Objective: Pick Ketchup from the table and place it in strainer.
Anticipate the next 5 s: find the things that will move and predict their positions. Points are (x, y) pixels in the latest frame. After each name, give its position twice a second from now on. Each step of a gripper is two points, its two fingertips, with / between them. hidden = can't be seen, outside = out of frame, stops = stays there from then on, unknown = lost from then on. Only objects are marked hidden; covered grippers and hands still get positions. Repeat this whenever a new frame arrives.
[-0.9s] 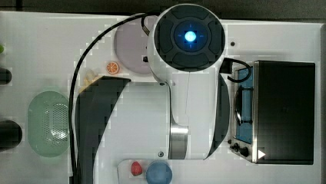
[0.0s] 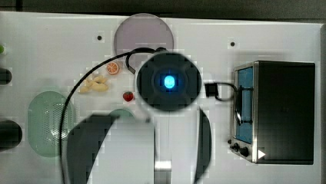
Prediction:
red ketchup bottle: hidden hidden hidden hidden (153, 109) (140, 108) (114, 110) (89, 113) (74, 116) (65, 120) (57, 124)
gripper: (176, 111)/(150, 90) (172, 106)/(148, 100) (168, 98)/(144, 100) (167, 102)/(146, 104) (163, 109)/(149, 111) (162, 105)/(146, 107) (151, 95)/(131, 98) (104, 102)/(82, 103) (58, 129)/(39, 129) (48, 130)/(24, 127) (65, 129)/(40, 124)

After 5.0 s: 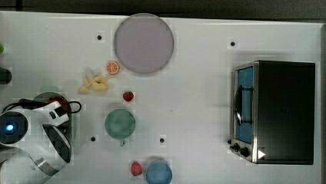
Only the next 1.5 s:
gripper: (63, 128)/(38, 124) (91, 120)/(65, 110) (167, 111)/(146, 87) (194, 131)/(175, 100)

